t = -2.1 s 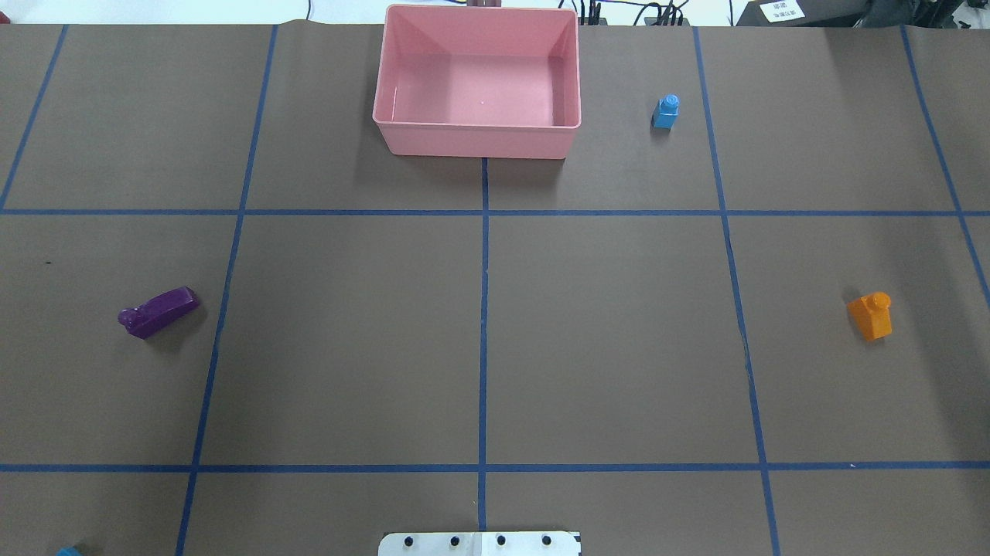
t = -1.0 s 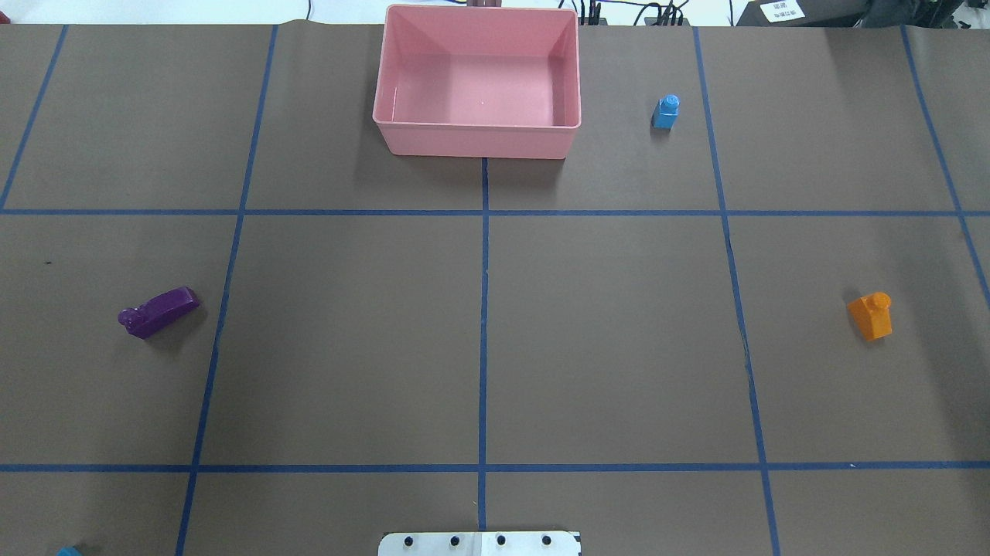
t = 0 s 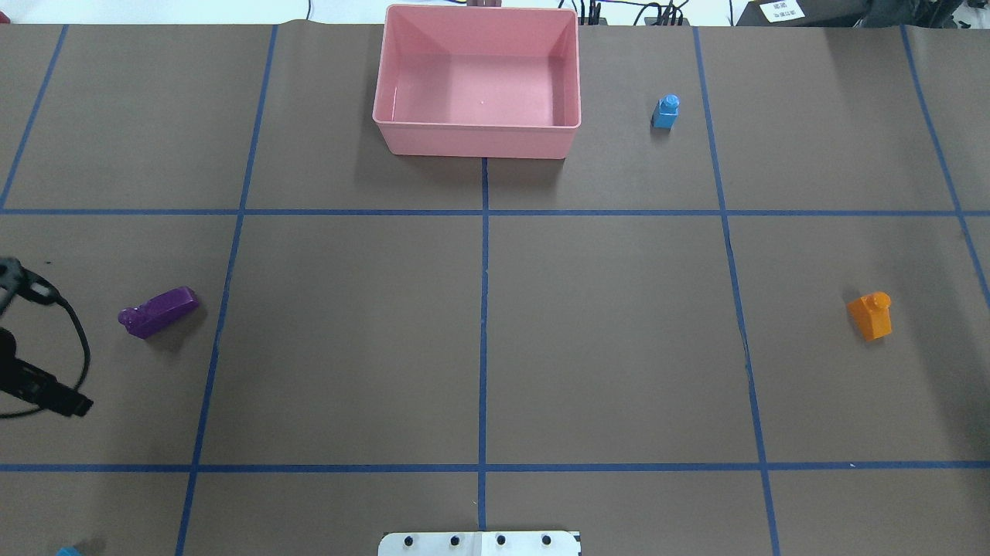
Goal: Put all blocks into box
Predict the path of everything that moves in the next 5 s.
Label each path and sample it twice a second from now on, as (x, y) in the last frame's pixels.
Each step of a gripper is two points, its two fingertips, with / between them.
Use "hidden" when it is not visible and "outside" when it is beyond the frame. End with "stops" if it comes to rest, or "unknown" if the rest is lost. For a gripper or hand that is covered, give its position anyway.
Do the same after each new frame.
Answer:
long blue block: (67, 553) (67, 553) (67, 553) (69, 552) (76, 548) (123, 471) (233, 299) (285, 217) (338, 134) (381, 66) (400, 45)
robot's left gripper: (42, 408)/(91, 440) (41, 539)/outside outside outside outside (123, 456)/(143, 465) (224, 298)/(247, 302) (291, 183)/(314, 185) (329, 114)/(352, 114) (370, 57)/(392, 55) (390, 32)/(412, 30)
robot's right gripper: outside outside outside outside outside outside (911, 284)/(959, 270) (860, 299)/(906, 285) (851, 306)/(898, 294) (856, 304)/(876, 301) (841, 292)/(859, 289)

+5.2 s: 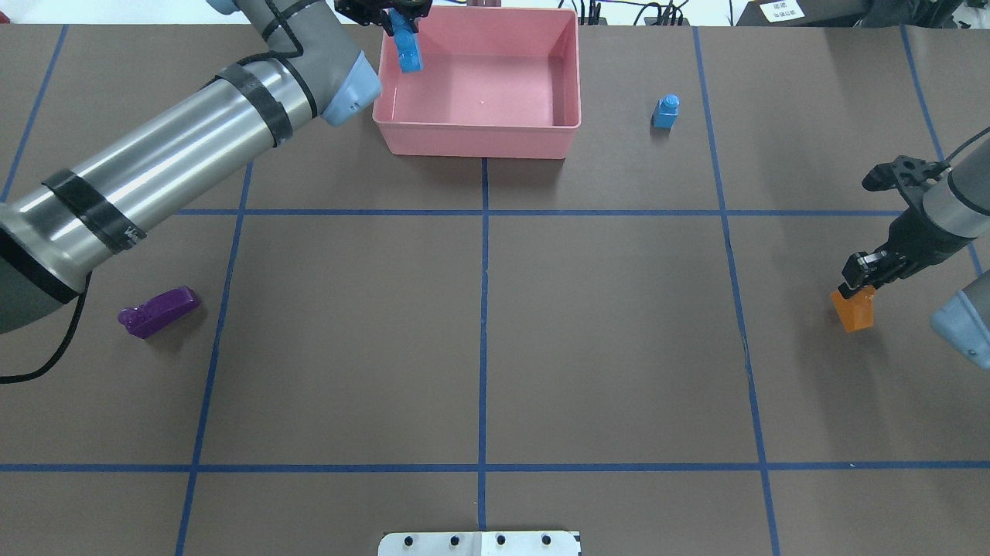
long blue block: (405, 42) (442, 82) (458, 80) stops
orange block: (854, 307) (749, 159) (616, 40) (531, 26) (500, 83) (492, 114) stops
purple block: (159, 312) (159, 312) (159, 312) (159, 312) (159, 312) (159, 312) (159, 312) (159, 312) (160, 312) (167, 311) (216, 256)
robot's left gripper: (395, 36)/(421, 33) (390, 32)/(446, 22) (344, 64)/(400, 54) (258, 96)/(313, 95) (163, 162)/(216, 183) (123, 249)/(160, 292) (134, 280)/(160, 327) (135, 288)/(158, 334) (139, 296)/(162, 339) (152, 313)/(161, 330) (201, 261)/(217, 274)
robot's right gripper: (827, 268)/(845, 265) (721, 125)/(742, 125) outside outside/(539, 7) (488, 28)/(524, 41) outside/(572, 0) outside outside/(749, 6) (772, 29)/(823, 54) (850, 129)/(900, 144) (986, 291)/outside

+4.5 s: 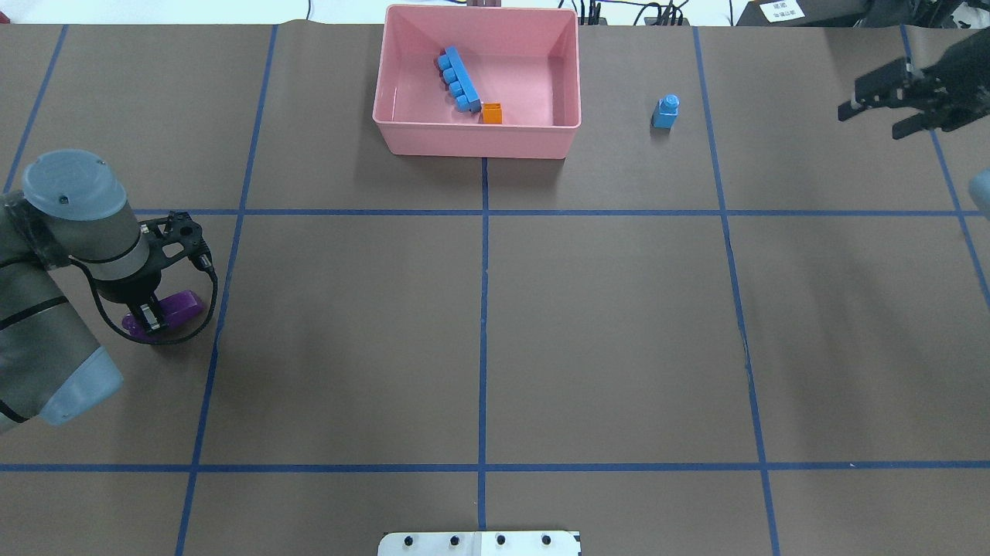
purple block: (164, 315) (212, 260) (270, 207) (328, 156) (353, 121) (367, 94) (398, 65) (418, 46) (424, 69) (425, 97) (425, 97)
green block: hidden hidden hidden hidden hidden hidden hidden hidden (927, 226) (785, 60) (635, 34)
robot's left gripper: (151, 314)/(160, 331) (196, 266)/(211, 279) (277, 199)/(299, 206) (333, 145)/(356, 148) (344, 115)/(369, 118) (354, 95)/(379, 97) (389, 67)/(414, 66) (411, 47)/(432, 44) (402, 55)/(443, 51) (394, 54)/(450, 48) (321, 99)/(376, 92)
robot's right gripper: (843, 120)/(894, 136) (976, 278)/outside outside outside outside outside outside outside (926, 202)/(948, 209) (770, 26)/(793, 36) (618, 11)/(639, 21)

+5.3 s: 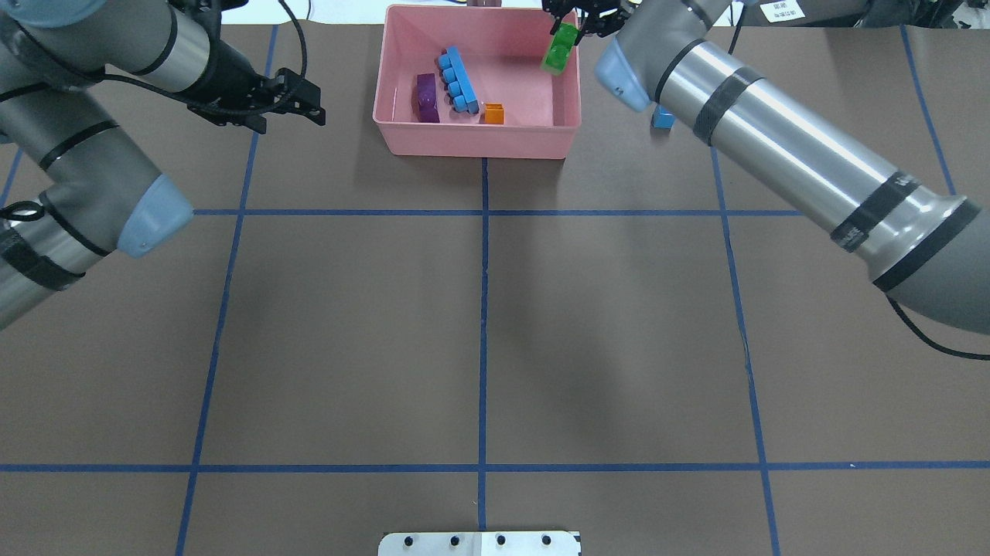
orange block: (492, 114) (476, 116) (460, 118) (447, 119) stops
green block: (560, 46) (554, 56) (549, 66) (544, 74) stops
small blue block: (665, 113) (665, 113) (665, 113) (665, 113) (665, 113) (664, 112) (661, 101) (624, 47) (536, 54) (507, 125) (507, 125)
robot's left gripper: (268, 126)/(323, 118) (228, 152)/(282, 145) (211, 164)/(266, 156) (212, 165)/(267, 158) (211, 163)/(267, 156) (210, 162)/(266, 156) (207, 167)/(262, 162) (207, 170)/(262, 165) (193, 166)/(250, 165) (99, 152)/(159, 163) (3, 186)/(72, 202)
robot's right gripper: (555, 31)/(575, 40) (508, 26)/(548, 44) (593, 13)/(644, 32) (650, 74)/(699, 82) (644, 104)/(693, 106) (642, 116)/(688, 116) (650, 112)/(669, 112) (620, 32)/(640, 34) (514, 58)/(535, 63) (506, 89)/(559, 100) (623, 107)/(683, 118)

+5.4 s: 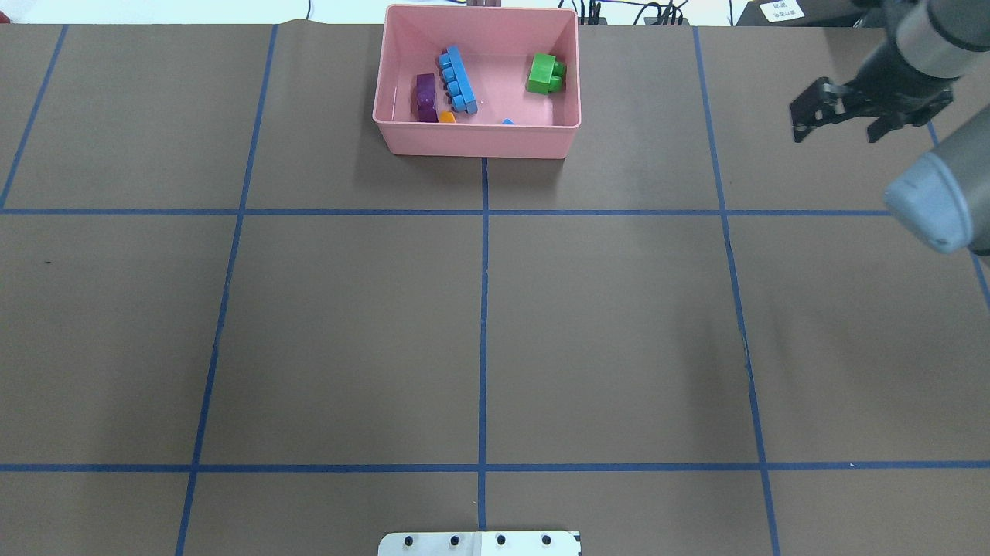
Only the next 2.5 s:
robot's right gripper: (796, 137)/(864, 137) outside outside stops

